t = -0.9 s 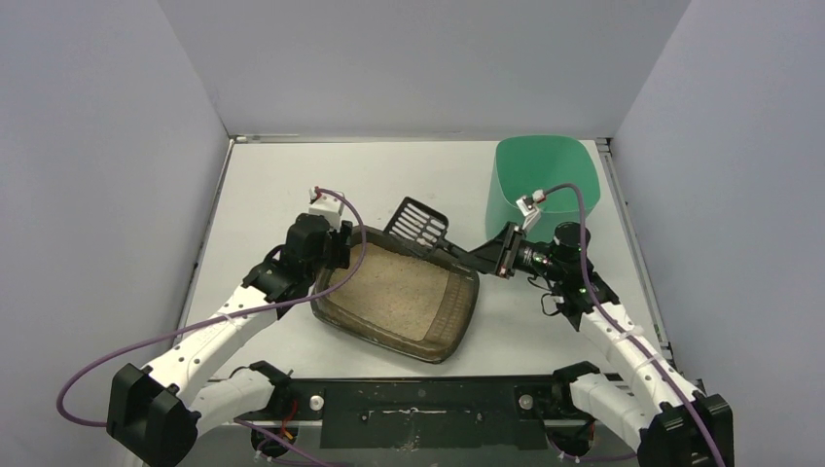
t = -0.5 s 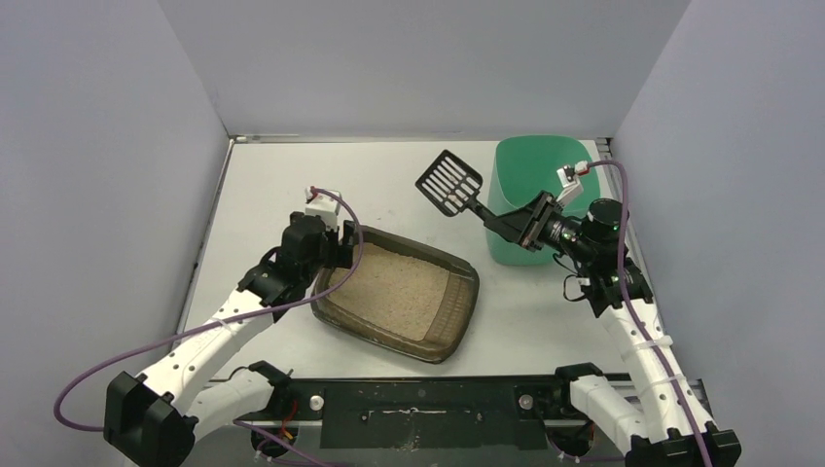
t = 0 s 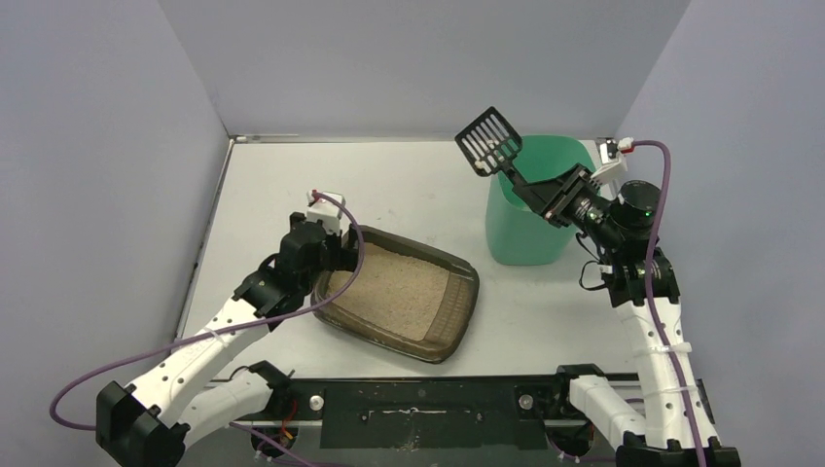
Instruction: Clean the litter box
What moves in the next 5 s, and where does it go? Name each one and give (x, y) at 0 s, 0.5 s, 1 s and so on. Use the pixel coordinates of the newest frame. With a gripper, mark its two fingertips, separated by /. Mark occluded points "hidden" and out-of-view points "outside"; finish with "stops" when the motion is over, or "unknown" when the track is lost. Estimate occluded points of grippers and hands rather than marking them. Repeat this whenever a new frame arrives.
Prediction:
black slotted litter scoop: (496, 151) (542, 153) (556, 156) (558, 159) (547, 164) (546, 151) (520, 134) (444, 167) (422, 231) (413, 253) (404, 270)
robot's left gripper: (322, 236)/(357, 244) (322, 235)/(360, 245) (320, 235)/(360, 245) (318, 235)/(360, 245) (318, 235)/(360, 245) (318, 235)/(360, 245) (319, 235)/(360, 246) (314, 237)/(356, 247) (310, 257)/(351, 262) (310, 276)/(345, 274) (322, 269)/(333, 269)
robot's right gripper: (516, 187)/(520, 189) (551, 186)/(558, 189) (570, 196)/(579, 196) (579, 198)/(588, 194) (562, 200)/(568, 194) (561, 193)/(568, 187) (539, 175)/(548, 171) (472, 197)/(479, 192) (452, 253)/(456, 248) (438, 283)/(442, 279) (430, 283)/(434, 282)

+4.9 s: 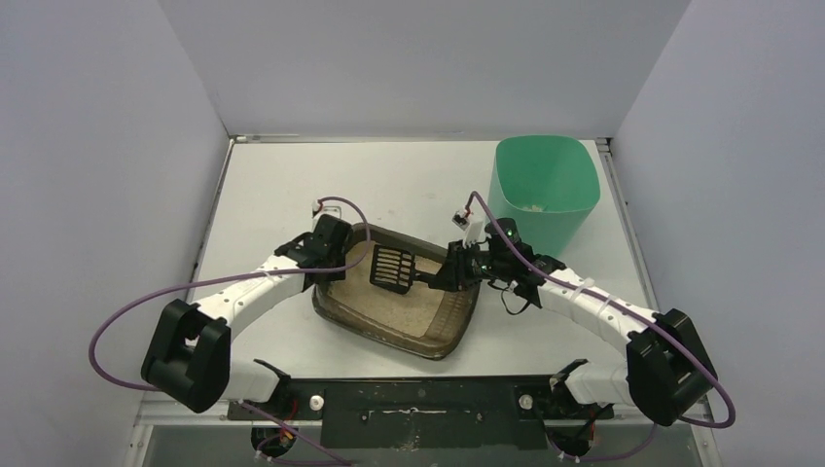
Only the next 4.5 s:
black slotted litter scoop: (405, 272) (400, 257) (393, 239) stops
dark litter box with sand: (396, 290) (397, 249) stops
robot's left gripper: (321, 271)/(335, 270) (328, 247)/(334, 247) (325, 227)/(338, 230) (316, 216)/(346, 220) (310, 216)/(345, 219) (304, 228)/(340, 231) (306, 227)/(347, 232) (314, 221)/(355, 227) (348, 202)/(386, 211) (336, 191)/(376, 201)
robot's right gripper: (431, 284)/(435, 283) (421, 272)/(425, 272) (411, 252)/(415, 253) (406, 241)/(412, 242) (409, 241)/(423, 242) (424, 232)/(441, 231) (441, 220)/(477, 211) (463, 205)/(503, 202) (492, 176)/(539, 173) (541, 186)/(596, 187)

